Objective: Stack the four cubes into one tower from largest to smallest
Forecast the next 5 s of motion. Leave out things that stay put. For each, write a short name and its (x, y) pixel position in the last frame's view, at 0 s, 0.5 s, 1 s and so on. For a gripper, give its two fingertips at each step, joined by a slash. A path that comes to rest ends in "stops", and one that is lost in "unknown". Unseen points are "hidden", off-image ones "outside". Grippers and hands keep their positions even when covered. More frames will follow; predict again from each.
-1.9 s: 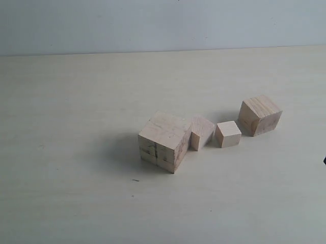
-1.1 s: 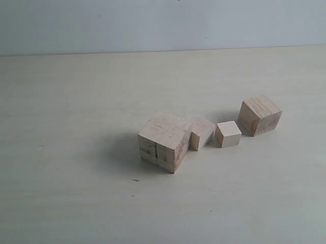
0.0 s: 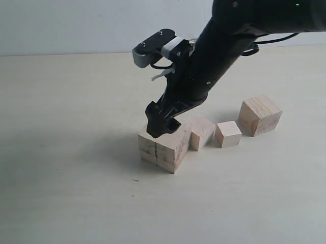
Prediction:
largest wooden cube: (165, 142) (165, 142) (165, 142) (179, 144) (218, 155) (248, 185) (239, 184) (235, 180) (233, 176) (234, 177) (241, 177)
robot's right gripper: (152, 133)/(179, 102) (148, 147)/(175, 119) (154, 151)/(177, 129) (146, 138)/(178, 123) (197, 157)/(236, 139) (223, 179)/(270, 175) (214, 180)/(259, 177) (213, 172)/(257, 166) (210, 173)/(264, 166) (213, 175)/(260, 169) (199, 181)/(247, 181)

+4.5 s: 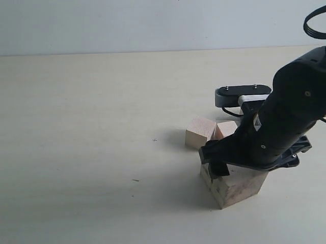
largest wooden cube: (234, 177) (241, 177) (247, 177) stops
second-largest striped wooden cube: hidden hidden (260, 115) (260, 115) (260, 115) (260, 115) (260, 115) (260, 115) (259, 116) (269, 105) (287, 87)
robot's right gripper: (213, 175)/(260, 169) (199, 181)/(247, 181) (226, 175)/(277, 177) (224, 170)/(275, 173) (222, 165)/(276, 167) (228, 76)/(285, 69) (246, 97)/(288, 84) (240, 107)/(278, 95) (237, 112)/(273, 100) (241, 114)/(268, 107) (264, 81)/(301, 78)

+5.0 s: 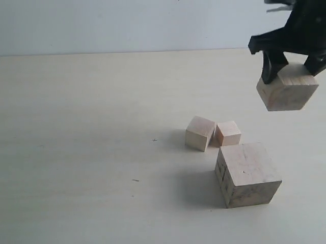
second-largest striped wooden cube: (287, 87) (285, 115) (284, 142) (275, 147) (265, 147) (264, 144) (262, 141) (261, 141) (260, 143) (256, 141) (256, 145)
robot's right gripper: (264, 81)/(301, 78) (255, 76)/(298, 80) (254, 136)/(298, 135) (245, 139)/(287, 136) (241, 140)/(281, 137) (241, 137)/(281, 133) (238, 133)/(277, 129) (238, 132)/(277, 129) (237, 136)/(275, 131) (233, 134)/(271, 129) (233, 141)/(271, 136)

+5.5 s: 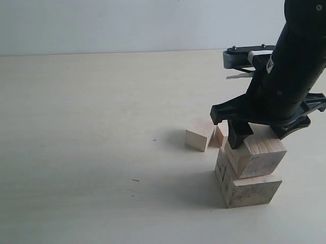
robot's right gripper: (232, 144)/(269, 139) (234, 148)/(270, 141) (230, 143)/(268, 137) (233, 138)/(277, 131) (232, 147)/(275, 136) (236, 152)/(278, 140) (235, 153)/(272, 143) (234, 153)/(273, 147) (225, 150)/(273, 144) (197, 72)/(229, 48) (195, 114)/(212, 86)

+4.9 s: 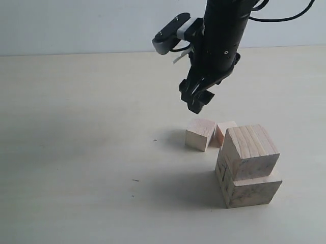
third-largest pale wooden cube: (201, 134) (201, 134) (201, 134) (201, 121) (203, 90) (205, 59) (233, 66) (271, 110) (269, 120) (266, 128) (265, 130)
robot's right gripper: (194, 110)/(214, 84) (197, 126)/(209, 99) (191, 142)/(203, 115) (192, 146)/(203, 120) (192, 140)/(203, 123) (185, 85)/(205, 72) (224, 42)/(256, 33) (257, 110)/(291, 102) (256, 115)/(290, 106) (253, 122)/(286, 113) (249, 127)/(282, 118)

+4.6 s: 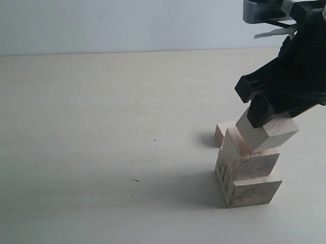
third-largest pale wooden cube: (266, 128) (265, 131) (263, 133) (261, 135) stops
robot's right gripper: (252, 123)/(285, 114) (249, 127)/(282, 118) (249, 127)/(282, 118) (245, 127)/(284, 117) (253, 115)/(294, 106) (314, 145)/outside (281, 170)/(281, 170) (264, 159)/(265, 159) (262, 152)/(262, 152) (263, 151)/(263, 151) outside

